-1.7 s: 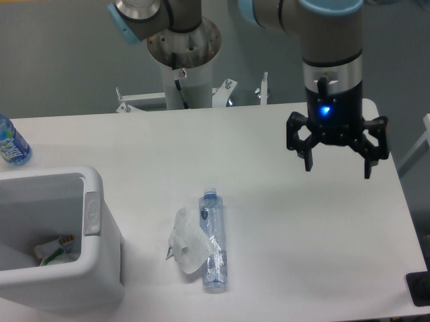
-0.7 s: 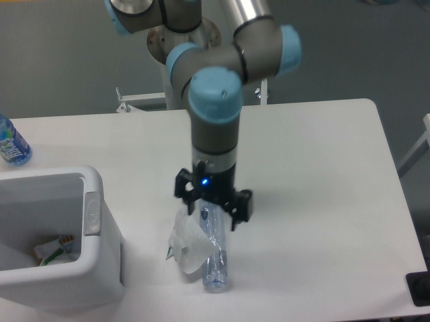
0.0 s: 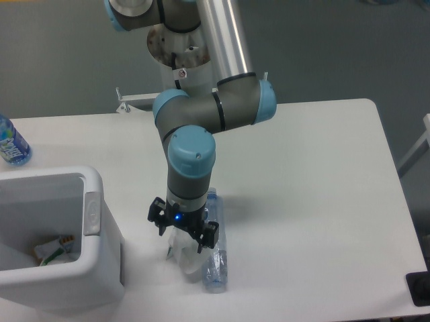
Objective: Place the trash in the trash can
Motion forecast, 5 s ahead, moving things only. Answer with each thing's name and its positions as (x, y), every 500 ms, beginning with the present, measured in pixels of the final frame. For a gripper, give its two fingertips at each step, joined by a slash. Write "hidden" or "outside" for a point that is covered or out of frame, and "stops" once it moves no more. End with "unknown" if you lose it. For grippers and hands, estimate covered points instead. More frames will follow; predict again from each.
crumpled white wrapper: (189, 241) (189, 243) (185, 249) (179, 257) (178, 252) (139, 232) (92, 227) (57, 239) (65, 245) (71, 250) (71, 250)
gripper: (200, 249)/(164, 233) (191, 251)/(166, 240) (178, 247)/(178, 247) (167, 244)/(167, 244) (181, 236)/(181, 236) (138, 207)/(138, 207) (59, 194)/(59, 194) (64, 217)/(10, 187) (119, 220)/(59, 198) (230, 236)/(176, 232) (268, 260)/(221, 255)

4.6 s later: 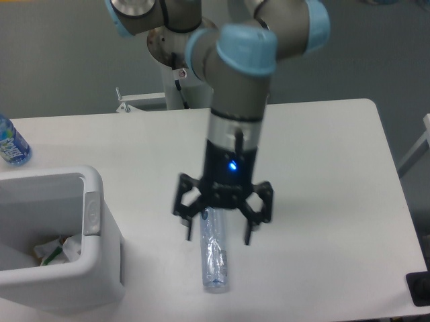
clear plastic bottle: (213, 241) (213, 241) (213, 241) (213, 241) (213, 241) (213, 241) (215, 243) (229, 252) (236, 258) (194, 251) (124, 245)
gripper: (245, 240)/(192, 236) (267, 267)/(222, 263) (240, 279)/(200, 273) (235, 275)/(197, 270) (233, 275)/(196, 270) (226, 274)/(201, 271) (225, 273)/(203, 270) (244, 286)/(218, 284) (271, 297)/(237, 297) (226, 283)/(191, 280) (128, 263)/(90, 255)

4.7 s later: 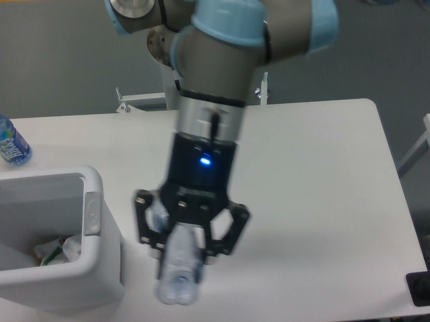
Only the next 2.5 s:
clear plastic bottle: (172, 247) (100, 244) (28, 241) (35, 247) (37, 256) (38, 255)
gripper: (196, 277)/(161, 273) (79, 262)/(41, 252) (9, 280)/outside (28, 277)/outside (150, 271)/(81, 258) (307, 224)/(242, 220)

